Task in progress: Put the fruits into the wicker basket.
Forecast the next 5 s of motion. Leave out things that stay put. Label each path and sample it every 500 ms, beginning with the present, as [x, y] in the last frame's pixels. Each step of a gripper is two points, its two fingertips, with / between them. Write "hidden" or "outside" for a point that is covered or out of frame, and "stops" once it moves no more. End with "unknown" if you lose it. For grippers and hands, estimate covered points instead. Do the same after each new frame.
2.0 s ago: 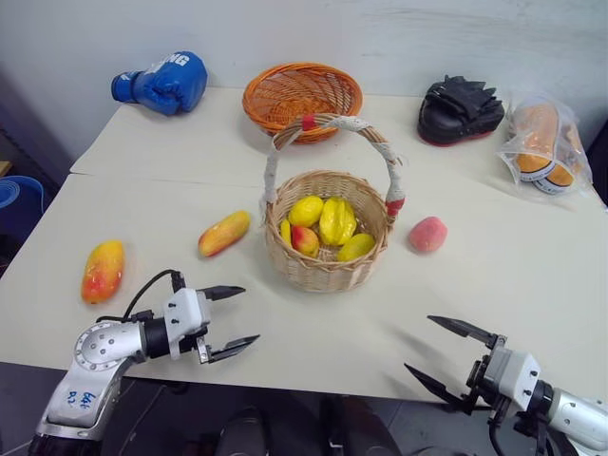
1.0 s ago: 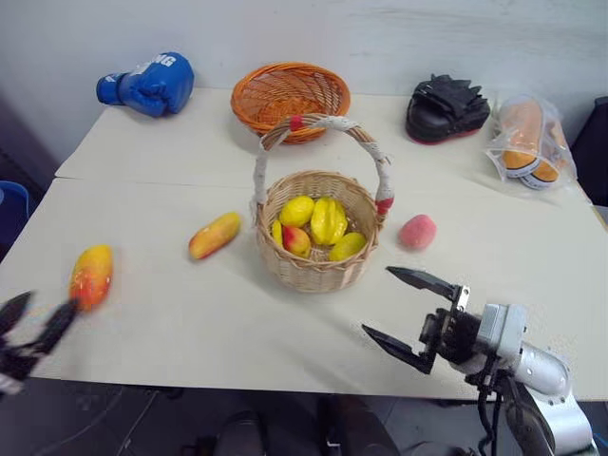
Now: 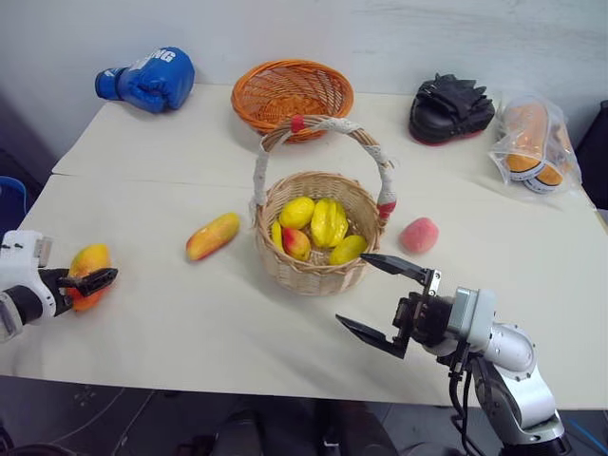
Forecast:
plump yellow-red mango: [89, 276] [178, 248] [281, 212] [332, 237] [332, 238] [334, 238] [333, 237] [334, 236] [345, 237] [334, 234] [330, 233]
slender yellow-red mango: [213, 236] [215, 235] [217, 235] [216, 236] [215, 235] [215, 235] [214, 235] [212, 236] [283, 197] [310, 227] [304, 227]
pink peach: [419, 236] [420, 235] [421, 235] [420, 235] [419, 234] [422, 234] [422, 233] [422, 233] [431, 237] [420, 233] [415, 231]
wicker basket with handle: [321, 215] [322, 214] [323, 214] [322, 214] [321, 213] [323, 213] [322, 212] [325, 211] [335, 212] [323, 212] [318, 211]
left gripper: [106, 267]/[118, 272] [186, 235]/[200, 252] [280, 195]/[299, 228] [327, 187]/[338, 231] [163, 229]/[184, 259] [116, 253]/[145, 271] [210, 217]/[230, 238] [209, 230]/[219, 251] [271, 193]/[285, 223] [303, 193]/[313, 237] [226, 212]/[237, 257]
right gripper: [360, 255]/[335, 314] [400, 251]/[364, 300] [447, 247]/[397, 284] [461, 243]/[405, 275] [412, 241]/[371, 287] [380, 242]/[347, 297] [384, 228]/[348, 280] [391, 250]/[354, 297] [423, 251]/[381, 294] [431, 263]/[389, 302] [493, 248]/[447, 275]

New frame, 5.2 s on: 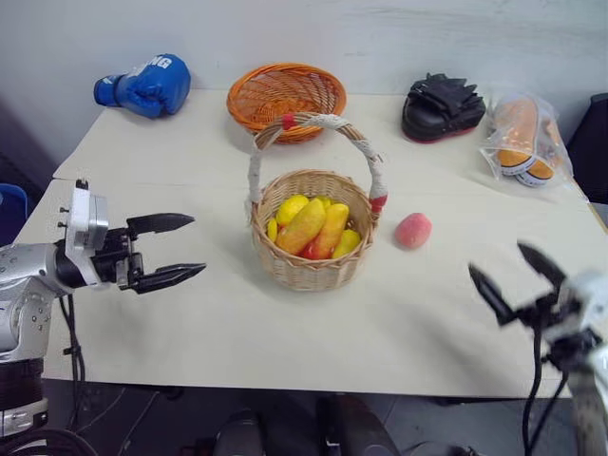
plump yellow-red mango: [329, 233] [325, 232] [322, 231] [319, 231] [318, 233] [327, 235] [328, 235] [326, 235] [341, 238] [389, 236] [528, 214]
slender yellow-red mango: [301, 227] [296, 227] [293, 226] [291, 227] [287, 227] [296, 220] [297, 218] [295, 218] [309, 216] [360, 204] [515, 171]
pink peach: [413, 231] [408, 234] [400, 239] [346, 214] [284, 189] [307, 187] [312, 187] [310, 186] [330, 190] [392, 188] [566, 176]
wicker basket with handle: [315, 211] [311, 210] [307, 209] [305, 208] [305, 208] [315, 209] [315, 209] [312, 208] [331, 209] [384, 203] [529, 183]
left gripper: [196, 219]/[207, 265] [210, 212]/[221, 260] [223, 214]/[233, 262] [225, 214]/[235, 260] [217, 213]/[230, 257] [219, 211]/[233, 253] [224, 211]/[235, 254] [229, 213]/[237, 255] [234, 214]/[243, 256] [242, 215]/[250, 258] [256, 212]/[262, 254]
right gripper: [518, 242]/[469, 264] [466, 213]/[429, 237] [417, 217]/[392, 243] [340, 192]/[318, 219] [287, 163]/[255, 195] [339, 221]/[318, 264] [370, 207]/[351, 251] [390, 172]/[371, 214] [389, 188]/[377, 212] [437, 200]/[432, 207] [589, 200]/[580, 203]

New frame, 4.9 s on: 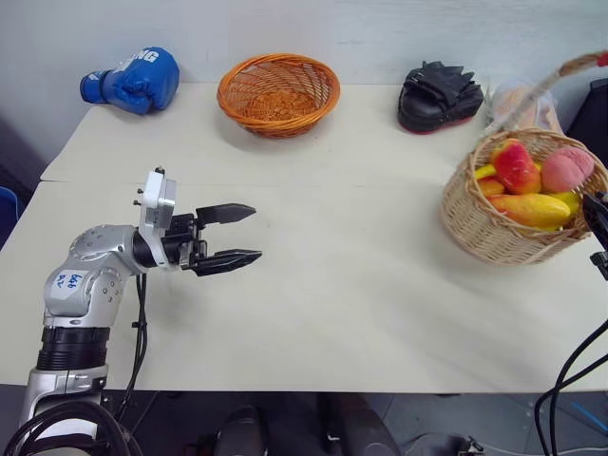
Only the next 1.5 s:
plump yellow-red mango: [528, 210] [529, 228] [523, 226] [519, 225]
slender yellow-red mango: [515, 166] [516, 188] [509, 188] [504, 187]
pink peach: [567, 170] [562, 198] [554, 196] [548, 195]
wicker basket with handle: [528, 179] [530, 201] [524, 199] [520, 198]
left gripper: [257, 211]/[262, 253] [255, 219]/[261, 259] [226, 252]/[237, 294] [207, 276]/[220, 318]
right gripper: [591, 193]/[583, 196] [581, 228]/[566, 233] [498, 243]/[475, 278] [422, 259]/[404, 308]

